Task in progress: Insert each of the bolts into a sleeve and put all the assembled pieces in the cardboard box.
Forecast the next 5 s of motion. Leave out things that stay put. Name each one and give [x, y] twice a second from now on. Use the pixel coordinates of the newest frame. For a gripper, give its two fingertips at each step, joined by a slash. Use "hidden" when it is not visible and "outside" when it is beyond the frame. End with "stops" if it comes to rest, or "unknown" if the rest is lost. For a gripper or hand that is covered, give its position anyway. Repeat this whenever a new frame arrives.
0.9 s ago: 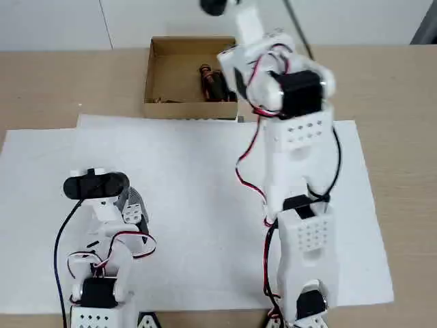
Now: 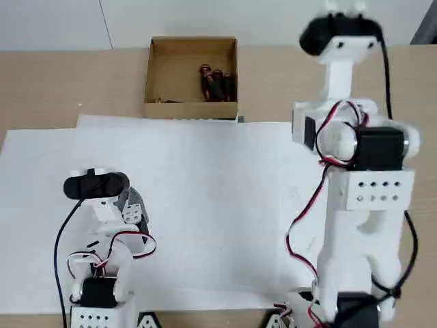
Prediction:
right gripper: [315, 111]/[326, 111] [304, 147]/[315, 147] [293, 179]/[302, 178] [279, 186]/[288, 184] [268, 191]/[276, 189] stops

